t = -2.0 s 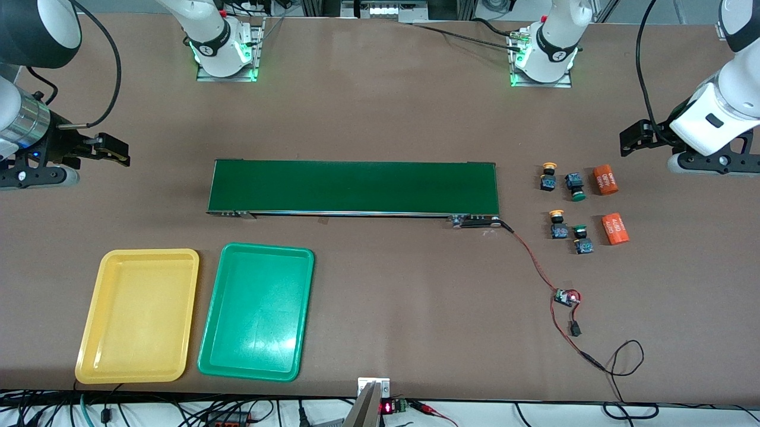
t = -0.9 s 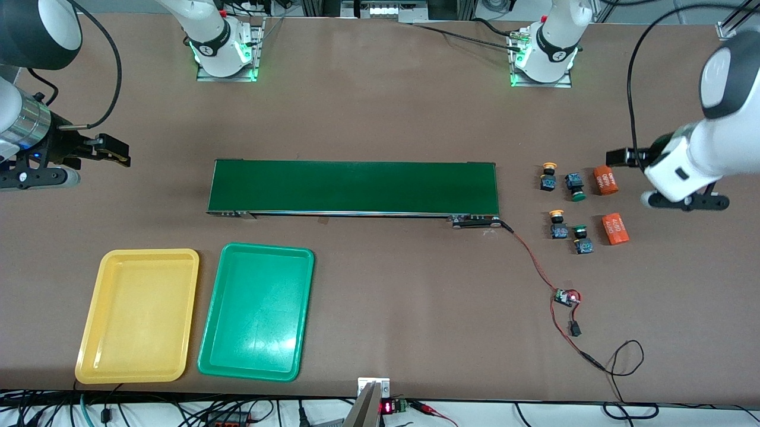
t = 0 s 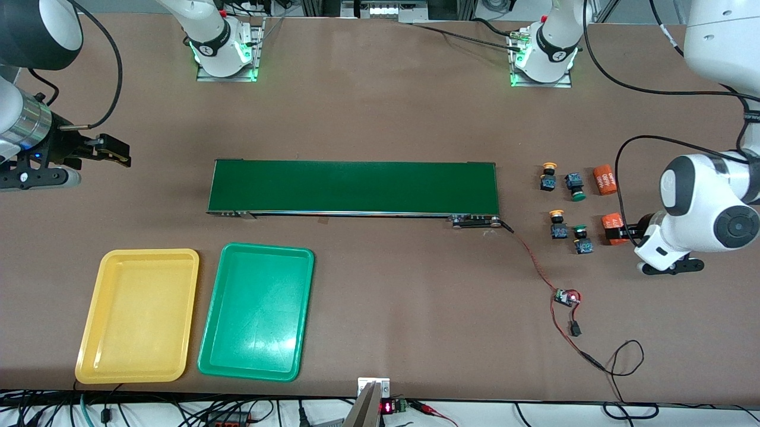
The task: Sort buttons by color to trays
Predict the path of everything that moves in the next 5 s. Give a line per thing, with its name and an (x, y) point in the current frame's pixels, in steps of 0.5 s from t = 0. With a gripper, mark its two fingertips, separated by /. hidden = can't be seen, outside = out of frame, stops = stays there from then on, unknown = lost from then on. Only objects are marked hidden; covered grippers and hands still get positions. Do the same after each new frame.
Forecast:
orange cylinder: (615, 229) (615, 229) (615, 229) hidden (517, 209) (474, 191) (462, 188) (460, 185) (452, 183) (445, 183) (439, 183)
robot's left gripper: (610, 233)/(645, 229) (600, 233)/(628, 229) (603, 227)/(620, 225) (582, 226)/(599, 234) (526, 206)/(531, 223) (481, 185)/(479, 202) (467, 179)/(467, 202) (482, 171)/(491, 204) (531, 204)/(562, 224) (569, 229)/(605, 233) (568, 241)/(601, 240)

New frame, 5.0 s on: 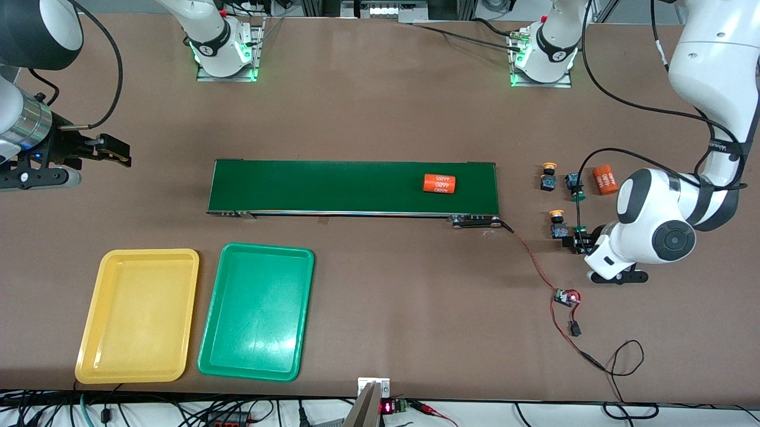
orange cylinder: (439, 183) (432, 183) (426, 183) (420, 183) (413, 183) (406, 183) (399, 183) (392, 183) (385, 183) (378, 183) (371, 183)
green push button: (582, 240) (582, 240) (582, 240) (578, 210) (505, 195) (459, 188) (460, 189) (457, 189) (450, 189) (442, 188) (435, 187)
robot's left gripper: (568, 241)/(601, 240) (573, 249)/(602, 247) (578, 247)/(591, 246) (572, 230)/(587, 230) (505, 199)/(519, 201) (460, 192)/(474, 193) (452, 197)/(481, 197) (503, 204)/(540, 200) (556, 200)/(591, 194) (564, 200)/(595, 196) (562, 191)/(590, 189)
robot's right gripper: (82, 166)/(127, 163) (82, 166)/(127, 163) (83, 166)/(128, 163) (83, 166)/(128, 163) (83, 166)/(128, 163) (83, 166)/(128, 163) (84, 166)/(129, 163) (86, 166)/(131, 163) (88, 166)/(133, 162) (101, 155)/(143, 152) (149, 144)/(189, 142)

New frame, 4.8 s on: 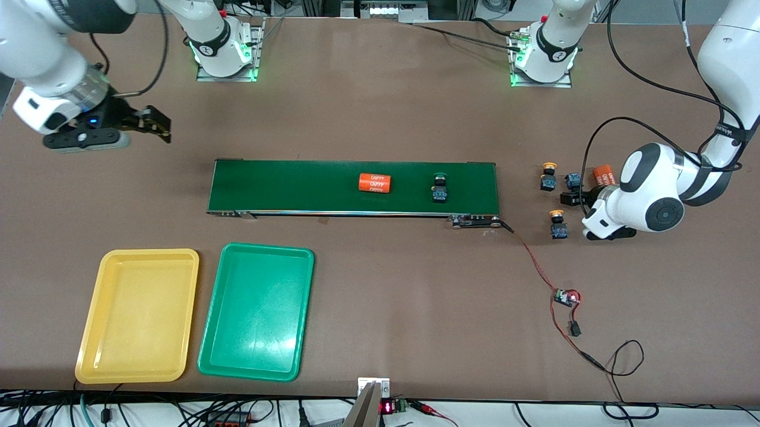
orange cylinder: (374, 183) (367, 183) (360, 183) (353, 183) (346, 183) (338, 183) (331, 183) (325, 183) (318, 182) (311, 181) (304, 181)
green push button: (438, 187) (432, 187) (425, 187) (418, 187) (411, 187) (403, 187) (396, 187) (389, 187) (383, 187) (375, 187) (368, 187)
green push button: (575, 186) (573, 186) (572, 186) (572, 185) (574, 183) hidden hidden hidden (447, 193) (441, 193) (434, 193)
robot's left gripper: (564, 195)/(595, 192) (559, 189)/(584, 187) (565, 188)/(581, 186) (565, 185)/(579, 185) (555, 183)/(570, 185) (484, 176)/(499, 181) (453, 189)/(467, 192) (444, 192)/(473, 196) (470, 195)/(507, 197) (503, 210)/(539, 208) (526, 218)/(562, 217)
robot's right gripper: (126, 144)/(167, 140) (179, 145)/(218, 143) (221, 154)/(259, 152) (251, 159)/(287, 156) (272, 161)/(307, 157) (283, 163)/(318, 161) (283, 164)/(318, 162) (281, 164)/(317, 164) (289, 159)/(324, 161) (297, 161)/(331, 163) (304, 163)/(339, 166)

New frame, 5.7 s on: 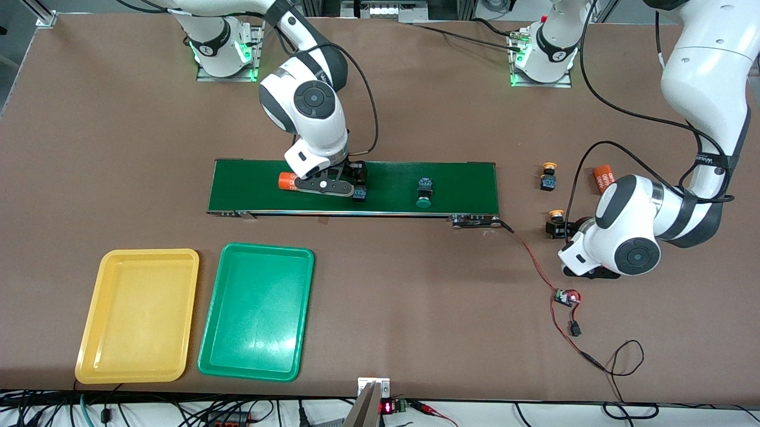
orange cylinder: (294, 181) (287, 181) (280, 181) (274, 181) (268, 181) (261, 181) (256, 181) (250, 181) hidden hidden hidden
green push button: (359, 187) hidden hidden hidden hidden hidden hidden hidden (243, 291) stops
green push button: (424, 193) (417, 193) (410, 192) (403, 192) (397, 192) (389, 192) (383, 192) (377, 192) (370, 192) (362, 192) (356, 192)
orange cylinder: (606, 179) (606, 179) (606, 179) (606, 179) (603, 179) (598, 179) hidden (467, 187) (458, 186) stops
robot's left gripper: (554, 224)/(588, 225) (570, 222)/(604, 221) (602, 188)/(635, 185) (598, 176)/(627, 171) (598, 177)/(614, 174) (591, 180)/(609, 180) (539, 173)/(557, 179) (478, 173)/(490, 186) (464, 175)/(469, 191) (459, 175)/(462, 191) (459, 176)/(462, 193)
robot's right gripper: (321, 178)/(354, 182) (326, 185)/(358, 189) (330, 189)/(358, 193) (333, 194)/(347, 196) (298, 220)/(313, 222) (239, 249)/(255, 251) (211, 279)/(228, 279) (229, 290)/(244, 290) (228, 294)/(245, 294) (222, 297)/(256, 296) (218, 268)/(254, 270)

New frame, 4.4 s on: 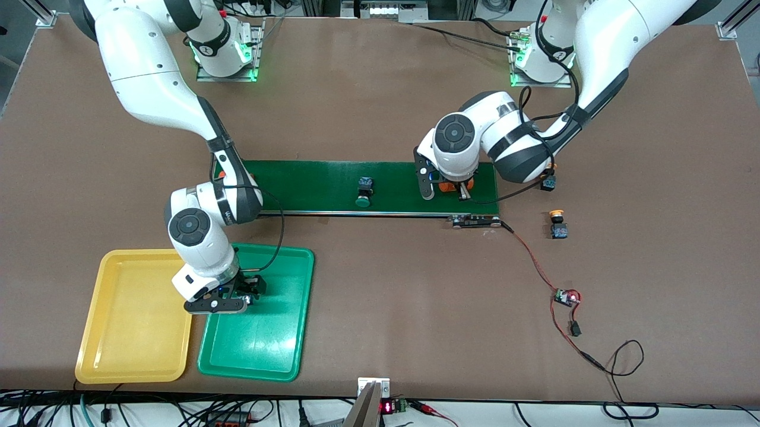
orange cylinder: hidden hidden hidden (213, 180) (206, 180) (178, 183) stops
green push button: (363, 192) (358, 192) (350, 192) (342, 192) (336, 192) (329, 192) hidden hidden hidden hidden hidden
orange cylinder: (455, 184) (456, 186) (448, 187) (441, 184) (433, 180) (427, 180) (420, 181) (413, 181) (407, 181) (400, 181) (393, 181)
yellow push button: (558, 224) (558, 224) (558, 224) (558, 224) hidden (558, 224) (557, 224) (556, 224) (552, 223) (543, 221) (492, 199)
robot's left gripper: (458, 174)/(462, 190) (459, 176)/(462, 193) (462, 175)/(467, 205) (474, 187)/(492, 216) (524, 210)/(555, 228) (551, 229)/(585, 231) (549, 235)/(582, 234) (543, 230)/(573, 228) (546, 230)/(560, 229) (536, 228)/(550, 228) (487, 203)/(501, 204)
robot's right gripper: (222, 297)/(256, 296) (217, 275)/(253, 277) (231, 223)/(266, 227) (265, 187)/(299, 191) (282, 180)/(316, 186) (293, 184)/(326, 187) (297, 187)/(330, 189) (301, 191)/(332, 193) (306, 197)/(319, 198) (281, 213)/(295, 214) (256, 243)/(271, 243)

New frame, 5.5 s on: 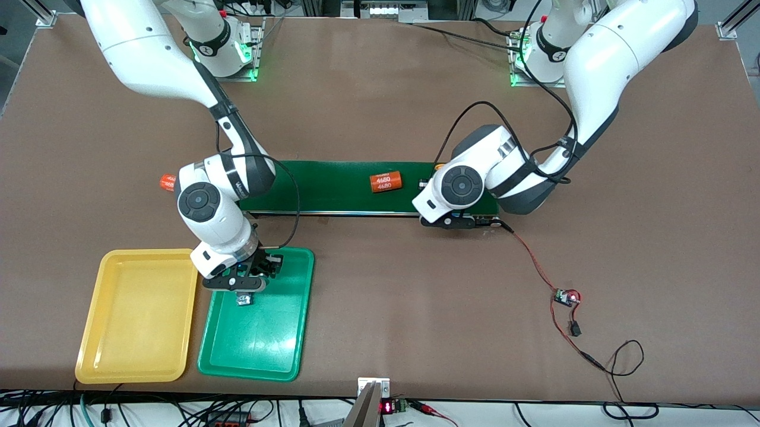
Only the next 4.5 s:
green push button: (268, 263) (268, 278) stops
orange cylinder: (386, 181) (378, 182) (371, 183) (363, 183) (356, 183) (349, 183) (341, 183) (334, 183) (327, 183) (319, 183)
yellow push button: (439, 177) (435, 185) (429, 186) (421, 186) (414, 186) (407, 186) (399, 186) (392, 186) (385, 186) (377, 186)
yellow push button: hidden (547, 177) (547, 177) (547, 177) (547, 177) (547, 177) (546, 176) (500, 177) (474, 182) (464, 185)
robot's left gripper: (435, 185)/(450, 186) (434, 193)/(467, 191) (503, 205)/(537, 200) (536, 192)/(568, 190) (530, 181)/(560, 180) (536, 182)/(558, 181) (538, 182)/(552, 182) (494, 183)/(509, 184) (460, 186)/(475, 187) (462, 196)/(494, 195)
robot's right gripper: (258, 274)/(272, 274) (254, 288)/(268, 288) (252, 289)/(278, 289) (244, 286)/(278, 286) (230, 255)/(266, 257) (264, 214)/(300, 218) (290, 195)/(325, 200) (308, 186)/(341, 191) (310, 183)/(343, 188) (317, 176)/(349, 183)

